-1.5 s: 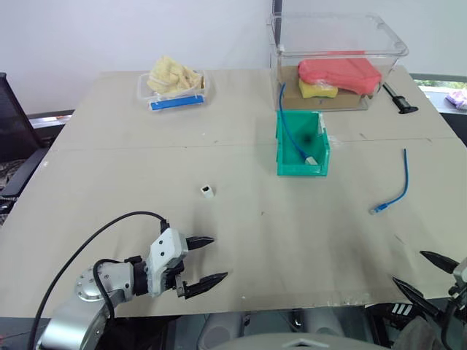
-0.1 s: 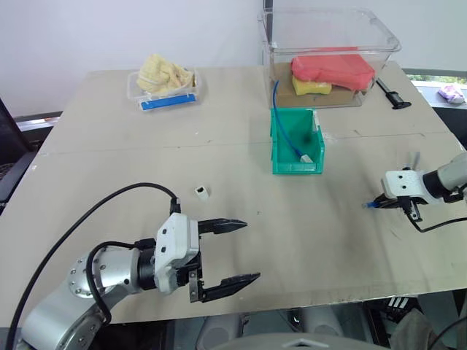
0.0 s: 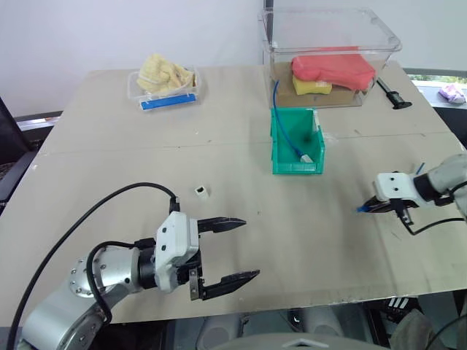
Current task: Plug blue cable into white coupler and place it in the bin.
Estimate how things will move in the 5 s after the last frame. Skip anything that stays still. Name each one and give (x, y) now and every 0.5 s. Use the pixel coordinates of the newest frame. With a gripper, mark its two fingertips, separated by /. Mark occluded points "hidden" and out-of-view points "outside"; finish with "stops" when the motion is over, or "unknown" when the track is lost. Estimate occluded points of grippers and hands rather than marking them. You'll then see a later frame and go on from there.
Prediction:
blue network cable: (397, 193) (366, 196) (336, 198) (327, 197) (326, 198) (336, 177) (349, 160) (349, 166) (349, 167) (344, 159) (332, 141)
white coupler: (202, 192) hidden hidden (207, 190) hidden hidden hidden hidden hidden (212, 194) (236, 195)
left gripper: (247, 222)/(260, 271) (251, 210)/(263, 252) (255, 199)/(267, 233) (271, 197)/(281, 227) (285, 206)/(287, 211) (292, 186)/(294, 191) (294, 174)/(296, 182) (291, 172)/(296, 185) (243, 165)/(256, 190) (198, 175)/(214, 195) (229, 184)/(240, 199)
right gripper: (363, 206)/(362, 211) (341, 201)/(338, 219) (319, 197)/(313, 227) (347, 211)/(329, 239) (365, 222)/(341, 246) (345, 196)/(319, 206) (302, 173)/(298, 176) (301, 174)/(299, 171) (300, 179)/(299, 176) (300, 178)/(299, 176) (294, 176)/(293, 177)

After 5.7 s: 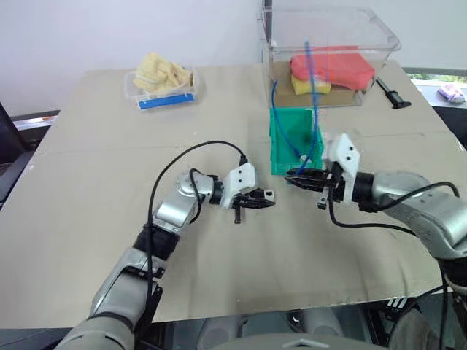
blue network cable: (314, 117) (286, 130) (271, 136) (268, 137) (269, 138) (256, 145) (251, 148) (251, 151) (251, 149) (255, 109) (260, 76)
white coupler: (269, 196) (271, 199) (272, 200) (271, 200) (271, 201) (270, 202) (270, 204) (269, 206) (270, 207) (285, 165) (300, 124)
left gripper: (271, 195)/(276, 203) (274, 198)/(278, 206) (275, 199)/(279, 206) (274, 200)/(278, 208) (274, 201)/(277, 208) (273, 202)/(277, 209) (273, 203)/(277, 210) (272, 205)/(276, 211) (273, 205)/(277, 212) (290, 166)/(293, 171) (307, 123)/(311, 126)
right gripper: (286, 172)/(284, 178) (274, 182)/(273, 188) (266, 187)/(265, 193) (265, 187)/(264, 192) (267, 188)/(266, 194) (265, 192)/(264, 198) (262, 193)/(262, 199) (262, 195)/(262, 201) (267, 189)/(266, 203) (321, 186)/(301, 203) (376, 184)/(337, 204)

